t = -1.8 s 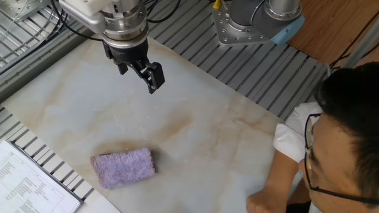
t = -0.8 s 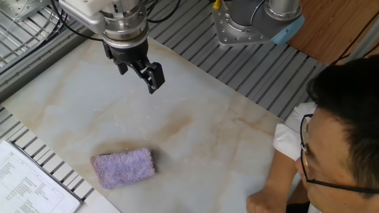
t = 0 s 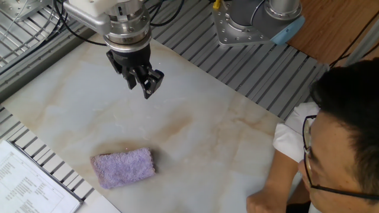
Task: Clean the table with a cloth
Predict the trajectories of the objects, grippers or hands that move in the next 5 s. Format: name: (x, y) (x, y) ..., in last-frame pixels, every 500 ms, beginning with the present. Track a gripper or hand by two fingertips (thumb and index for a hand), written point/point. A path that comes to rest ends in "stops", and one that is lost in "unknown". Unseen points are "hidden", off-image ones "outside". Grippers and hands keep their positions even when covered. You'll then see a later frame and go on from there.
purple cloth: (123, 168) (123, 168) (123, 168) (123, 168) (123, 168) (123, 168) (123, 168) (123, 168) (123, 168) (123, 169) (154, 179)
human hand: (261, 212)/(249, 212) (261, 212)/(249, 212) (261, 212)/(249, 212) (256, 212)/(245, 212) (229, 205)/(220, 207) (213, 202)/(207, 205) (212, 201)/(207, 203) (199, 186)/(189, 179) (160, 165)/(150, 144) (144, 172)/(139, 144) (177, 178)/(167, 159)
gripper: (148, 94)/(133, 85) (148, 99)/(132, 91) (144, 103)/(129, 95) (139, 109)/(124, 101) (142, 108)/(124, 97) (142, 117)/(124, 106) (139, 119)/(122, 108) (135, 128)/(118, 116) (132, 138)/(116, 125) (134, 145)/(118, 133) (133, 158)/(117, 145)

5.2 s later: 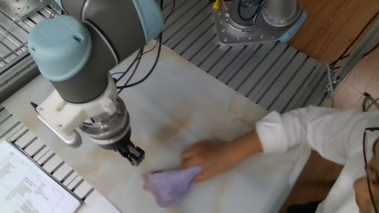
purple cloth: (170, 185) (170, 186) (212, 165) (221, 154) (221, 154) (228, 155) (239, 142) (250, 130) (234, 96) (210, 81) (213, 81)
human hand: (195, 179)/(182, 166) (191, 185)/(174, 170) (226, 154)/(208, 153) (236, 133)/(224, 126) (239, 149)/(226, 137) (240, 151)/(220, 149) (253, 138)/(233, 131) (266, 125)/(247, 113) (245, 100)/(235, 90) (227, 92)/(215, 77) (228, 93)/(218, 78)
gripper: (134, 161)/(118, 148) (143, 173)/(128, 159) (154, 186)/(138, 169) (164, 191)/(149, 175) (173, 183)/(156, 168) (190, 179)/(174, 165) (203, 173)/(185, 160) (210, 161)/(192, 149) (227, 151)/(207, 137) (222, 140)/(202, 128) (219, 141)/(199, 130)

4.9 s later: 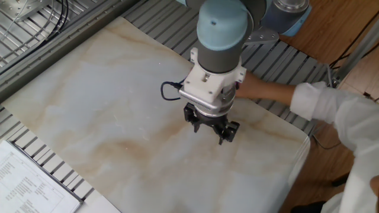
purple cloth: (216, 82) (201, 80) (183, 75) (176, 73) (171, 66) (153, 56) (143, 52) (143, 51) (127, 69) (121, 75) (121, 75)
human hand: (231, 95)/(220, 79) (217, 88)/(207, 73) (202, 80)/(193, 66) (196, 73)/(188, 62) (187, 68)/(184, 57) (171, 62)/(166, 47) (165, 51)/(162, 40) (162, 50)/(163, 38) (144, 75)/(142, 60) (139, 82)/(135, 67) (139, 82)/(135, 67)
gripper: (221, 141)/(199, 130) (209, 132)/(190, 121) (195, 115)/(174, 106) (179, 108)/(158, 98) (166, 98)/(146, 89) (160, 82)/(136, 73) (154, 73)/(132, 64) (139, 55)/(116, 48) (136, 50)/(113, 42) (135, 58)/(113, 51) (128, 63)/(107, 56)

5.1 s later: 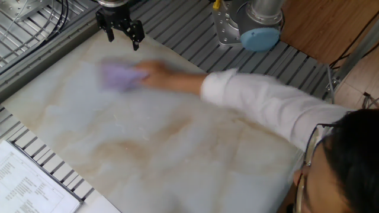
purple cloth: (121, 75) (68, 117) (68, 117) (68, 117) (68, 117) (109, 146) (112, 147) (112, 147) (112, 148) (112, 148) (113, 140)
human hand: (139, 82)/(135, 67) (153, 157)/(147, 144) (153, 157)/(147, 144) (153, 157)/(147, 144) (153, 157)/(147, 144) (149, 173)/(135, 165) (251, 211)/(245, 212) stops
gripper: (136, 50)/(114, 42) (135, 59)/(112, 52) (128, 63)/(106, 56) (128, 59)/(108, 53) (115, 70)/(95, 64) (111, 78)/(90, 72) (96, 96)/(73, 90) (95, 105)/(71, 99) (109, 128)/(86, 119) (109, 145)/(79, 135) (110, 159)/(81, 150)

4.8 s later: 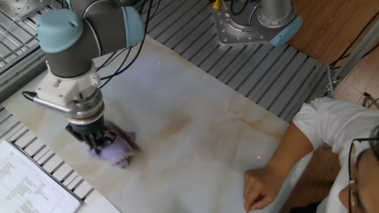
purple cloth: (112, 147) (114, 130) (110, 126) (108, 131) (114, 134) (122, 131) (128, 118) (128, 108) (135, 104) (145, 97) (152, 91)
gripper: (97, 151)/(97, 151) (101, 135)/(100, 135) (93, 127)/(93, 127) (93, 136)/(92, 136) (96, 140)/(96, 140) (106, 137)/(105, 136) (116, 122)/(115, 122) (113, 109)/(113, 109) (118, 107)/(118, 107) (131, 96)/(130, 96) (139, 89)/(139, 89)

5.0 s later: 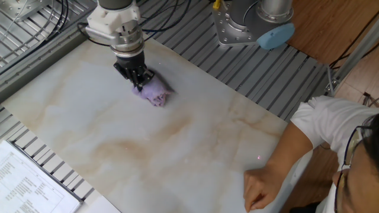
purple cloth: (152, 91) (144, 92) (130, 102) (128, 105) (119, 109) (114, 115) (115, 115) (122, 105) (131, 93) (136, 87) (140, 87)
gripper: (139, 89)/(139, 89) (129, 94)/(129, 94) (114, 105)/(114, 105) (111, 108)/(111, 108) (103, 110)/(103, 110) (97, 116)/(97, 116) (97, 120)/(97, 120) (106, 108)/(106, 108) (118, 94)/(118, 94) (122, 84)/(122, 84) (123, 84)/(123, 84)

